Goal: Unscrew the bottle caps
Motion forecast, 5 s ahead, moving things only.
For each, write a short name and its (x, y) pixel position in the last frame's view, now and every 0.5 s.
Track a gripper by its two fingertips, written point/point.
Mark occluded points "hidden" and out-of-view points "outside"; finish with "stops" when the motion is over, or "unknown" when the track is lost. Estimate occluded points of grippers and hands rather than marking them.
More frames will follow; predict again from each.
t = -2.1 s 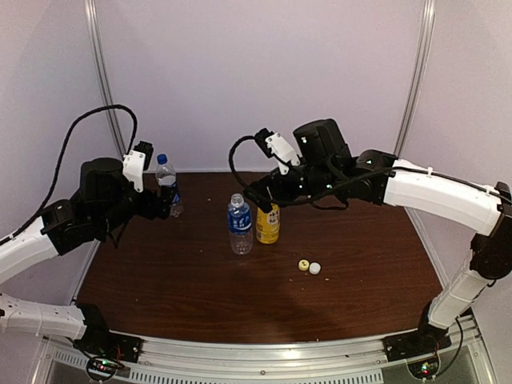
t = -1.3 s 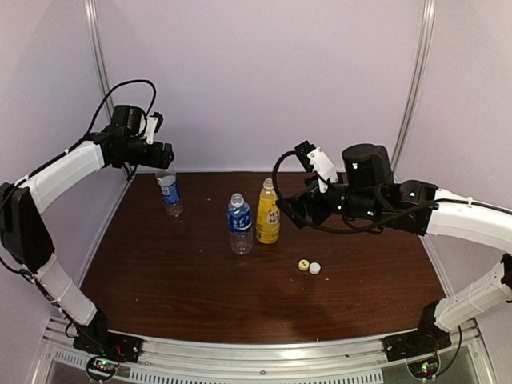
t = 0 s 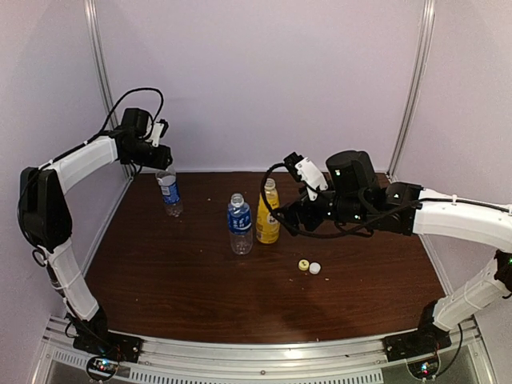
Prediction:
clear water bottle with blue and white label: (169, 187) (170, 189) (171, 191) (203, 207) (237, 210) (252, 213) (252, 214) stops
blue bottle cap: (162, 158) (157, 156) (153, 154) (174, 160) (204, 159) (217, 161) (216, 163) stops
robot's left gripper: (160, 160)/(172, 162) (163, 160)/(171, 161) (158, 153)/(164, 155) (183, 162)/(184, 166) (228, 165)/(228, 169) (228, 160)/(229, 164) (228, 163)/(229, 167) stops
robot's right gripper: (273, 213)/(300, 192) (275, 211)/(303, 193) (271, 200)/(298, 183) (242, 210)/(259, 189) (235, 210)/(253, 188) (235, 216)/(254, 194) (235, 220)/(248, 202) (238, 223)/(243, 211) (237, 224)/(242, 212) (234, 228)/(242, 210) (233, 227)/(241, 210)

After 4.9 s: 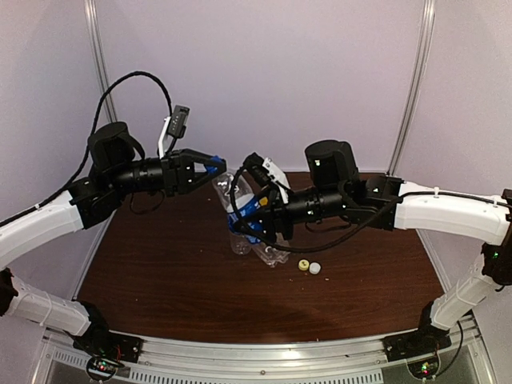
clear water bottle with blue and white label: (250, 218) (249, 219) (247, 222) (246, 231) (247, 229) (253, 223) (256, 222) (251, 238) (250, 237) (250, 230) (254, 221)
blue bottle cap: (213, 164) (213, 166) (210, 170) (208, 181) (210, 179) (215, 177) (220, 180) (214, 194) (213, 190) (215, 180) (221, 172)
robot's left gripper: (225, 165)/(226, 168) (225, 166)/(225, 169) (220, 160)/(218, 172) (220, 168)/(217, 179) (220, 170)/(218, 176) (218, 171)/(222, 170) (205, 158)/(215, 164) (212, 169)/(205, 190) (216, 172)/(206, 190) (218, 178)/(211, 187) (220, 163)/(222, 165)
robot's right gripper: (234, 227)/(241, 211) (233, 223)/(239, 210) (233, 231)/(237, 220) (233, 241)/(234, 231) (233, 237)/(234, 227) (240, 226)/(246, 217) (245, 231)/(249, 221) (242, 250)/(240, 241) (240, 246)/(238, 239) (239, 242)/(237, 235) (243, 217)/(245, 212)

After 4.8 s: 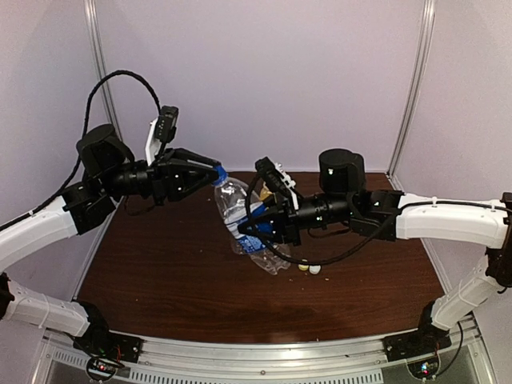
clear water bottle with blue and white label: (251, 224) (260, 216) (259, 220) (254, 228) (251, 231) (251, 230) (254, 223) (258, 219) (258, 221) (252, 233) (250, 237)
blue bottle cap: (218, 174) (227, 168) (226, 173) (221, 178) (219, 179) (220, 178) (224, 173) (228, 169) (228, 172) (220, 182) (218, 185)
robot's left gripper: (220, 168)/(218, 174) (221, 164)/(225, 164) (217, 157)/(215, 169) (223, 163)/(210, 181) (226, 164)/(214, 179) (226, 168)/(218, 178) (229, 161)/(227, 166) (226, 165)/(230, 164) (213, 156)/(218, 168) (226, 166)/(215, 190) (228, 168)/(218, 182)
robot's right gripper: (239, 227)/(240, 221) (247, 215)/(250, 209) (247, 227)/(249, 219) (243, 238)/(240, 229) (242, 240)/(238, 231) (242, 238)/(239, 230) (243, 225)/(243, 217) (246, 221)/(250, 214) (246, 227)/(249, 220) (242, 245)/(238, 237) (242, 244)/(238, 236)

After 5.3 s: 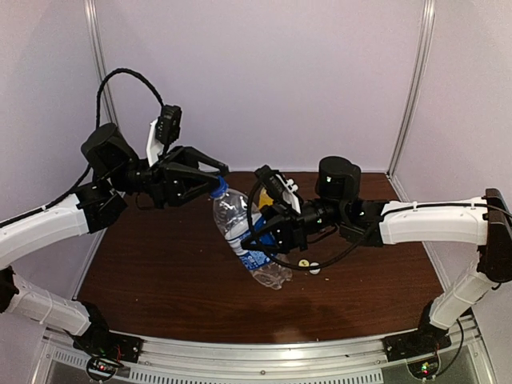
clear water bottle with blue and white label: (250, 237) (251, 237) (253, 232) (259, 220) (258, 226) (255, 233) (254, 234) (254, 233) (254, 225) stops
blue bottle cap: (218, 185) (218, 185) (221, 182) (229, 172) (226, 177) (222, 182) (220, 181) (222, 179) (223, 171) stops
robot's left gripper: (227, 170)/(219, 181) (227, 174)/(221, 182) (231, 167)/(229, 173) (232, 163)/(236, 162) (231, 160)/(234, 170) (233, 165)/(220, 186) (231, 173)/(220, 188) (231, 173)/(224, 183) (230, 164)/(230, 167) (227, 168)/(231, 167) (226, 160)/(231, 171)
robot's right gripper: (242, 244)/(237, 236) (242, 244)/(237, 237) (243, 234)/(242, 227) (248, 220)/(253, 213) (251, 222)/(254, 213) (244, 244)/(241, 235) (245, 242)/(241, 233) (244, 242)/(240, 233) (243, 228)/(243, 220) (245, 224)/(249, 216) (245, 229)/(246, 220)

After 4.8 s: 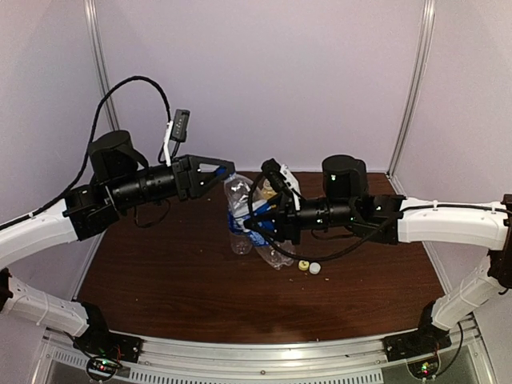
clear water bottle with blue and white label: (258, 220) (255, 228) (254, 233) (253, 238) (253, 226) (253, 222) (251, 226) (249, 229) (248, 228) (251, 223) (254, 220)
blue bottle cap: (226, 170) (222, 176) (220, 180) (218, 183) (218, 176) (217, 173) (214, 176) (212, 178) (213, 174) (216, 169) (218, 169)
robot's left gripper: (227, 164)/(233, 166) (231, 167)/(226, 192) (234, 176)/(224, 195) (229, 171)/(223, 181) (221, 162)/(225, 165) (215, 157)/(225, 165) (214, 151)/(213, 168) (221, 157)/(209, 173) (222, 167)/(213, 178) (221, 165)/(217, 171) (221, 167)/(223, 167)
robot's right gripper: (245, 224)/(248, 216) (245, 235)/(243, 227) (245, 246)/(240, 239) (244, 245)/(239, 237) (242, 223)/(245, 216) (242, 220)/(245, 213) (242, 230)/(241, 222) (239, 236)/(237, 228) (238, 234)/(236, 226) (239, 228)/(238, 221) (243, 221)/(247, 214)

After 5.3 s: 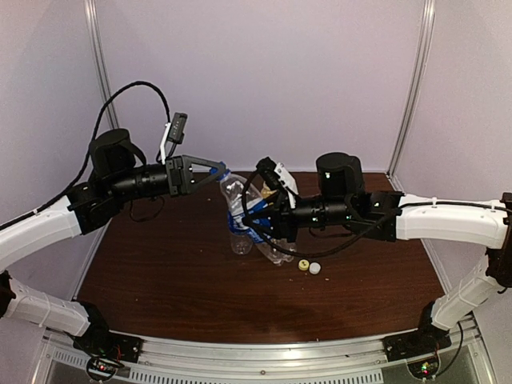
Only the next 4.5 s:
clear water bottle with blue and white label: (255, 218) (255, 216) (256, 215) (258, 212) (258, 210) (288, 187) (322, 165) (339, 165) (342, 165) (329, 182)
blue bottle cap: (218, 170) (217, 169) (214, 168) (212, 165) (205, 157) (227, 202) (260, 253) (291, 276) (299, 279) (300, 279)
robot's left gripper: (221, 167)/(223, 167) (219, 166)/(222, 165) (215, 166)/(219, 163) (215, 166)/(219, 162) (205, 156)/(209, 152) (208, 171)/(214, 172) (264, 261)/(268, 269) (292, 274)/(296, 282) (295, 270)/(303, 287) (275, 222)/(289, 249)
robot's right gripper: (244, 220)/(248, 213) (243, 219)/(247, 212) (242, 213)/(247, 207) (244, 212)/(250, 204) (249, 217)/(253, 207) (269, 190)/(275, 182) (314, 161)/(322, 159) (326, 161)/(335, 160) (330, 160)/(339, 159) (320, 176)/(327, 172)

